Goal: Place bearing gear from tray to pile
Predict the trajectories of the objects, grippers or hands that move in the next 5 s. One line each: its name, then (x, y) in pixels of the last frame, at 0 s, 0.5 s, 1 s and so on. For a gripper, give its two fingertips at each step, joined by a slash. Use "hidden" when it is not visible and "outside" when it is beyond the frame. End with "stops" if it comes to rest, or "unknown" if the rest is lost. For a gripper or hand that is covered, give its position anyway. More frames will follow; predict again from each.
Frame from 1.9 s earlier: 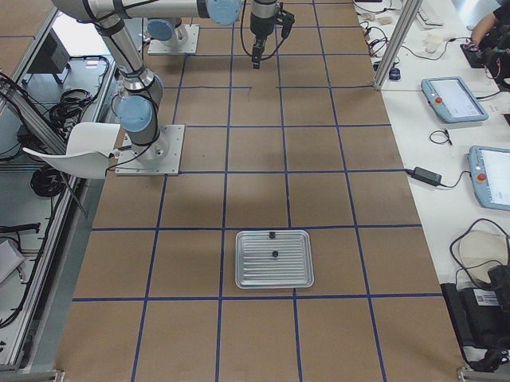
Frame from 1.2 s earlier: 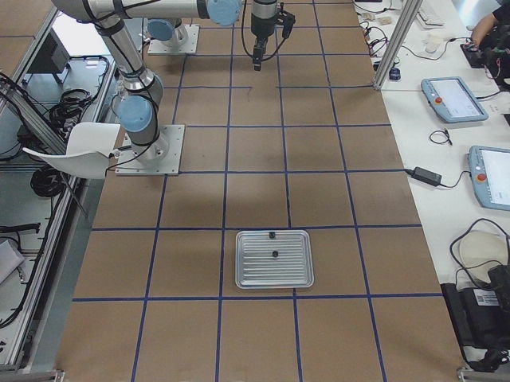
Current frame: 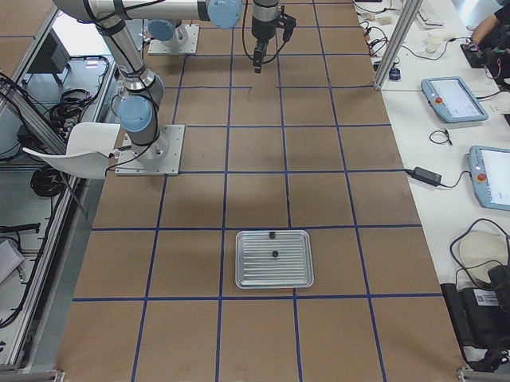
robot's right gripper: (263, 56)/(258, 72) (266, 67)/(260, 84) (266, 99)/(266, 120) (264, 156)/(276, 178) (264, 208)/(284, 225) (266, 229)/(290, 239) (264, 234)/(287, 242) (264, 234)/(284, 241) (264, 235)/(282, 241) (267, 237)/(276, 240) (266, 238)/(273, 241)

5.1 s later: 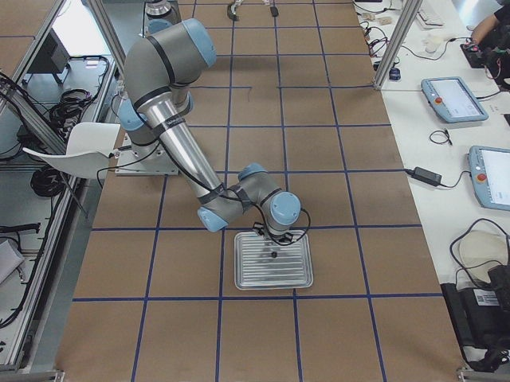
small black bearing gear: hidden hidden (300, 166) (290, 141) (277, 108) (265, 78) (264, 82) stops
robot's left gripper: outside outside outside outside outside outside outside outside (266, 34)/(267, 45) (263, 58)/(263, 70) (265, 67)/(265, 80)
robot's right gripper: (267, 239)/(273, 241) (275, 225)/(281, 228) (294, 168)/(300, 171) (295, 108)/(298, 112) (278, 77)/(279, 80) (265, 75)/(265, 79) (265, 75)/(266, 84) (285, 84)/(286, 100) (297, 133)/(296, 151) (289, 187)/(287, 210) (290, 224)/(288, 248)

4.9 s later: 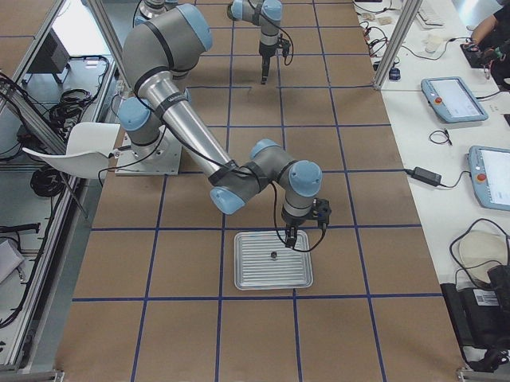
small black bearing gear: (264, 82) (264, 82) (264, 83) (267, 74) (270, 64) (273, 56) (274, 28) hidden hidden hidden hidden
small black bearing gear: (273, 255) (273, 255) (273, 255) (274, 255) (274, 256) (276, 255) (286, 234) (283, 156) (279, 79) (268, 83) (267, 83)
robot's left gripper: (265, 67)/(265, 79) (265, 70)/(265, 82) (264, 71)/(264, 84) (265, 78)/(265, 83) (270, 74)/(270, 77) (275, 46)/(276, 48) (273, 15)/(273, 17) (264, 7)/(264, 8) (261, 9)/(261, 10) outside/(268, 4) (275, 6)/(276, 13)
robot's right gripper: (290, 222)/(288, 246) (283, 238)/(279, 262) (279, 242)/(275, 265) (275, 247)/(272, 264) (273, 254)/(272, 260) (276, 251)/(275, 257) (297, 194)/(296, 199) (301, 115)/(299, 119) (277, 76)/(274, 79) (267, 79)/(264, 81) (283, 72)/(273, 83)

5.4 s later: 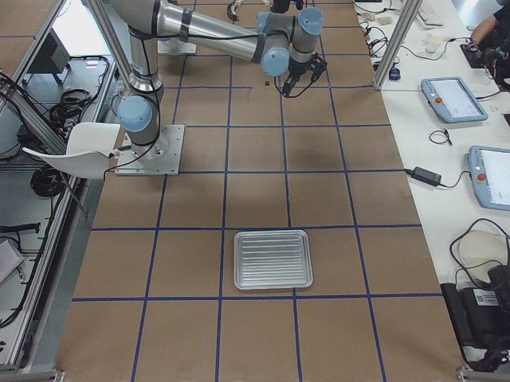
robot's left gripper: (277, 25)/(279, 34) (269, 57)/(272, 68) (266, 71)/(268, 82) (267, 76)/(269, 86) (268, 80)/(269, 84) (277, 61)/(277, 64) (274, 20)/(273, 23) (265, 9)/(264, 11) (266, 14)/(265, 15) stops
robot's right gripper: (295, 80)/(286, 95) (282, 83)/(273, 97) (275, 77)/(266, 92) (271, 68)/(264, 83) (270, 69)/(263, 83) (271, 67)/(264, 82) (269, 63)/(262, 78) (269, 59)/(262, 75) stops

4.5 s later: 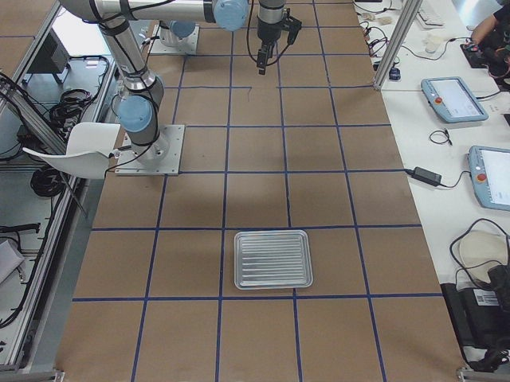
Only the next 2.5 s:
robot's left gripper: (263, 16)/(263, 18) (263, 16)/(262, 17) (262, 15)/(261, 17) (262, 14)/(260, 17) (268, 5)/(267, 12) outside/(275, 1)

